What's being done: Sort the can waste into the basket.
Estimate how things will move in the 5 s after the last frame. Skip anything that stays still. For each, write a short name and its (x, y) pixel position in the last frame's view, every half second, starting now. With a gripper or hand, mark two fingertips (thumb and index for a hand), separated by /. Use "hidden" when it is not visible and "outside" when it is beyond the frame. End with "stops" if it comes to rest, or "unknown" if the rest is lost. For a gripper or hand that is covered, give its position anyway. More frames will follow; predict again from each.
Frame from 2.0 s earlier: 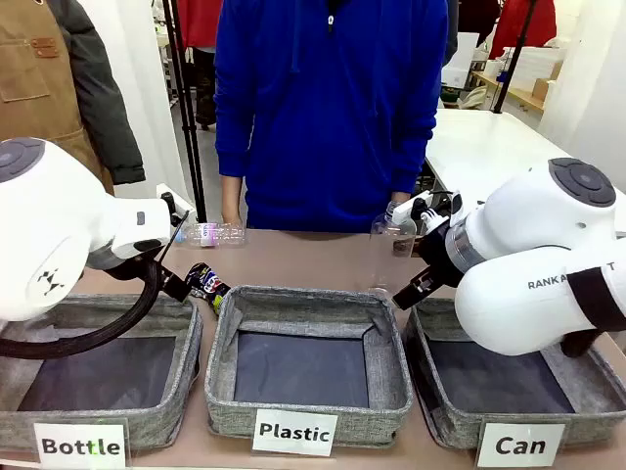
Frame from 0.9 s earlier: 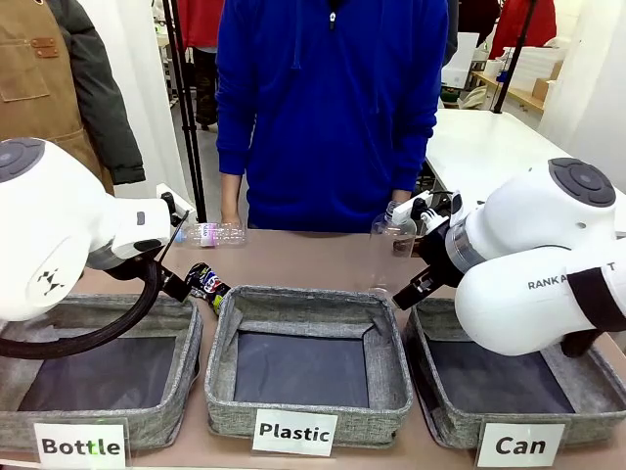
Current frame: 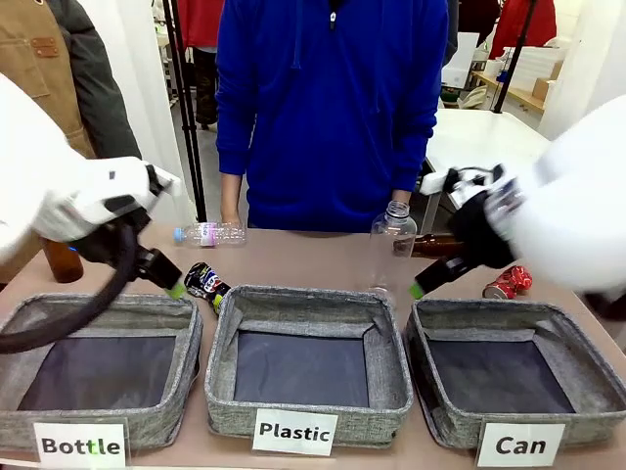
brown glass bottle: (59, 244) (59, 244) (59, 244) (59, 244) (59, 244) (86, 238) (131, 228) (177, 218) (166, 253) (111, 340) (108, 371)
right gripper: (412, 294)/(419, 291) (590, 226)/(585, 256) outside outside outside outside outside (542, 245)/(598, 265) (511, 240)/(563, 260) (539, 247)/(589, 247) (561, 258)/(567, 245)
hand on the left: (238, 235)/(230, 242) (236, 235)/(228, 242) (237, 231)/(227, 240) (210, 177)/(202, 192) (106, 219)/(66, 205) (87, 229)/(48, 215) (127, 217)/(108, 222) (167, 205)/(168, 229) (166, 229)/(132, 272) (150, 316)/(118, 340) (170, 312)/(138, 341)
hand on the right: (389, 233)/(396, 243) (389, 233)/(396, 243) (389, 233)/(396, 243) (388, 233)/(395, 243) (380, 232)/(387, 241) (375, 231)/(382, 241) (373, 232)/(380, 241) stops

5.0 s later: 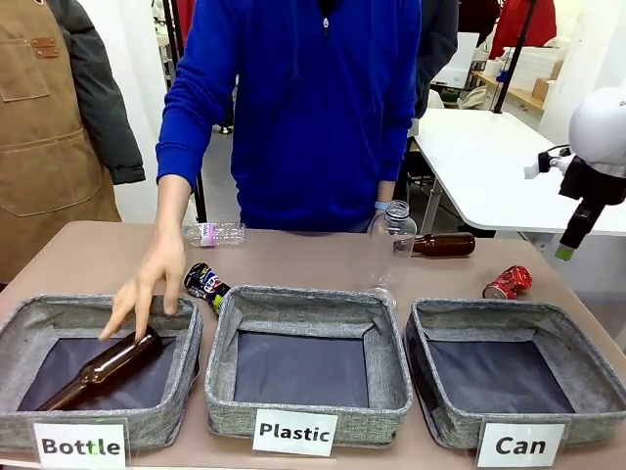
crushed red can: (508, 284) (508, 284) (508, 284) (508, 284) (508, 284) (508, 284) (508, 286) (513, 287) (525, 277) (568, 255) (580, 267)
right gripper: (561, 258)/(567, 245) (557, 267)/(536, 240) (566, 277)/(525, 248) (558, 282)/(513, 254) (530, 295)/(487, 270) (529, 299)/(486, 278) (522, 298)/(494, 283) (522, 295)/(501, 284) (534, 285)/(515, 273) (578, 264)/(562, 247) (591, 278)/(577, 256)
hand on the left: (170, 312)/(138, 341) (190, 230)/(177, 242) (216, 230)/(207, 238) (207, 236)/(200, 243) (206, 236)/(199, 243) (207, 236)/(199, 243) (216, 235)/(207, 242) (236, 233)/(228, 241) (242, 232)/(234, 240) stops
hand on the right: (369, 230)/(376, 240) (360, 233)/(368, 242) (345, 234)/(352, 245) (341, 232)/(348, 243) (343, 233)/(349, 244) (346, 233)/(352, 244) (345, 233)/(352, 244) (351, 232)/(364, 235) (368, 207)/(371, 223) (412, 226)/(432, 246) (410, 232)/(426, 255)

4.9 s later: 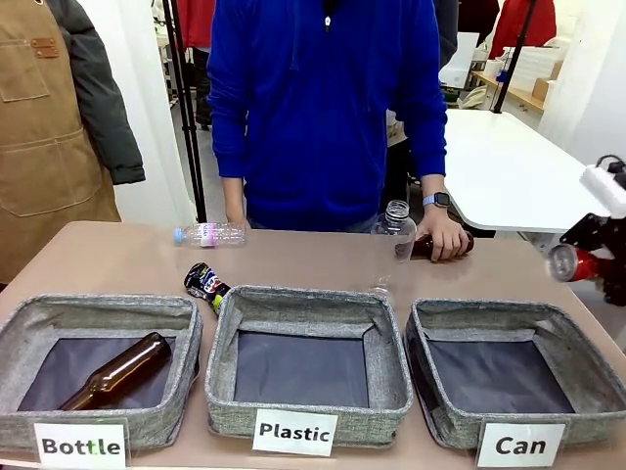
brown glass bottle: (437, 246) (401, 229) (357, 197) (328, 177) (317, 180) (278, 195) (134, 253) (61, 370) (87, 367) stops
crushed red can: (583, 264) (568, 277) (545, 324) (526, 354) (515, 349) (507, 346) stops
right gripper: (593, 275)/(579, 254) (583, 288)/(567, 267) (573, 313)/(548, 282) (566, 325)/(533, 286) (557, 297)/(527, 271) (548, 272)/(522, 263) (543, 256)/(520, 279) stops
hand on the left: (244, 232)/(236, 240) (244, 232)/(236, 240) (254, 229)/(246, 237) (272, 215)/(267, 226) (298, 192)/(295, 213) (293, 185)/(284, 210) (167, 240)/(119, 247) (98, 357)/(32, 372) (116, 303)/(56, 319) (226, 191)/(215, 199) (235, 216)/(226, 224)
hand on the right: (416, 238)/(434, 259) (385, 210)/(395, 237) (358, 183)/(344, 203) (342, 167)/(310, 183) (335, 169)/(303, 194) (331, 180)/(305, 208) (344, 224)/(350, 230) (364, 231)/(370, 238) (373, 230)/(379, 240) (399, 230)/(404, 240) (378, 232)/(384, 241)

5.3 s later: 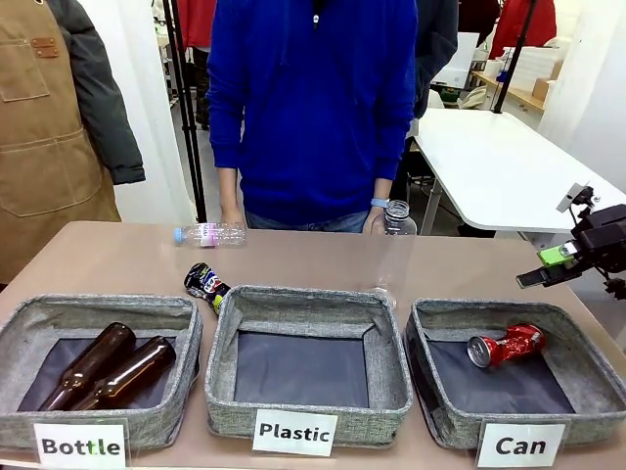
small plastic bottle with blue cap: (210, 234) (210, 234) (210, 234) (214, 232) (234, 224) (262, 218) (282, 259) (298, 326) (320, 380) (334, 368) (333, 368)
left gripper: outside outside (116, 298)/(77, 308) (140, 286)/(100, 302) (177, 241)/(130, 266) (183, 207)/(132, 240) (115, 222)/(66, 267) (75, 230)/(27, 282) (102, 219)/(51, 265) (96, 225)/(47, 272) (128, 239)/(80, 282)
hand on the left: (241, 231)/(232, 239) (240, 230)/(231, 238) (239, 228)/(230, 238) (261, 221)/(254, 230) (253, 210)/(246, 236) (276, 208)/(267, 234) (286, 227)/(294, 254) (295, 243)/(318, 267) (292, 231)/(311, 244) (279, 227)/(280, 234) (263, 229)/(255, 237)
hand on the right: (365, 233)/(373, 241) (366, 233)/(374, 241) (367, 233)/(374, 241) (373, 233)/(379, 242) (382, 232)/(388, 242) (388, 232)/(394, 242) (390, 232)/(396, 242) (391, 232)/(397, 242) (385, 232)/(391, 242) (372, 233)/(380, 242) (367, 233)/(374, 242)

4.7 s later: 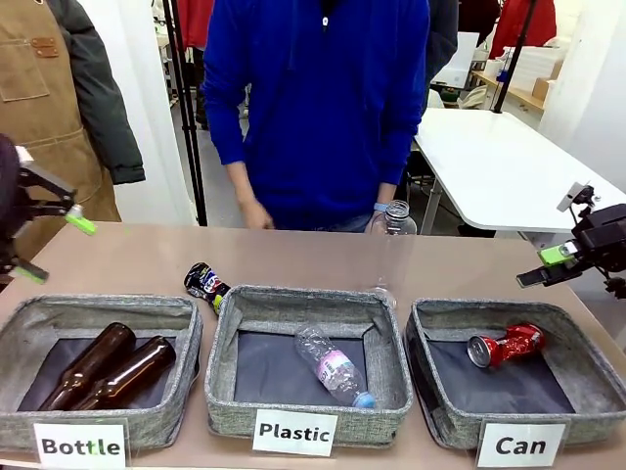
crushed black Pepsi can: (209, 288) (209, 288) (209, 288) (210, 288) (210, 288) (211, 288) (212, 290) (211, 275) (152, 259) (77, 243) (3, 227)
small plastic bottle with blue cap: (334, 368) (332, 368) (331, 368) (331, 368) (331, 368) (331, 368) (331, 368) (331, 368) (333, 364) (336, 358) (339, 352)
large clear plastic bottle: (389, 258) (389, 258) (389, 258) (389, 258) (389, 258) (389, 258) (389, 258) (357, 231) (337, 268) (322, 323) (307, 378)
left gripper: (94, 231)/(45, 279) (151, 245)/(104, 284) (207, 259)/(162, 290) (229, 269)/(187, 293) (228, 276)/(189, 296) (226, 283)/(190, 298) (220, 287)/(198, 296) (221, 273)/(199, 281) (161, 255)/(142, 268) (85, 237)/(72, 258) (10, 219)/(2, 247)
hand on the left: (272, 228)/(263, 236) (257, 230)/(249, 238) (243, 232)/(235, 240) (245, 233)/(237, 241) (260, 232)/(251, 241) (274, 232)/(264, 241) (277, 232)/(268, 240) (268, 232)/(259, 241) (264, 232)/(255, 241) (261, 232)/(252, 241) (258, 232)/(249, 241)
hand on the right: (367, 233)/(375, 242) (367, 233)/(374, 242) (367, 233)/(374, 242) (370, 227)/(382, 240) (376, 217)/(395, 236) (382, 208)/(408, 232) (369, 231)/(407, 269) (359, 205)/(346, 252) (357, 207)/(324, 242) (356, 221)/(315, 238) (356, 234)/(307, 234)

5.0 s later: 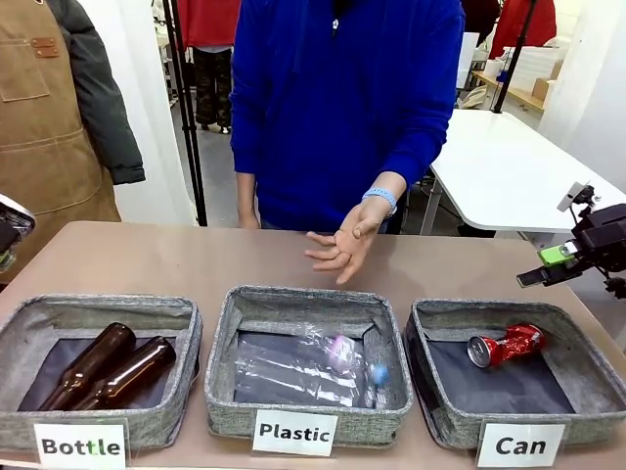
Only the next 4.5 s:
crushed black Pepsi can: (3, 227) (57, 235) (350, 250) (474, 318) (531, 339) (525, 360) (536, 377) (550, 382) stops
small plastic bottle with blue cap: (339, 352) (314, 350) stops
left gripper: (10, 219)/(2, 247) (78, 201)/(82, 241) (377, 230)/(379, 270) (495, 307)/(505, 339) (541, 334)/(554, 360) (545, 341)/(568, 362) (551, 336)/(577, 349) (483, 283)/(502, 277) (324, 230)/(332, 234) (136, 192)/(133, 230)
right gripper: (540, 258)/(518, 282) (562, 258)/(541, 281) outside outside outside outside outside outside outside (506, 183)/(496, 232)
hand on the left: (258, 232)/(249, 241) (256, 233)/(247, 241) (245, 235)/(236, 243) (234, 234)/(225, 242) outside outside (246, 234)/(238, 242) (253, 235)/(245, 242) stops
hand on the right: (356, 234)/(307, 234) (354, 207)/(347, 208) (373, 230)/(379, 240) outside outside outside outside outside outside (383, 237)/(390, 247)

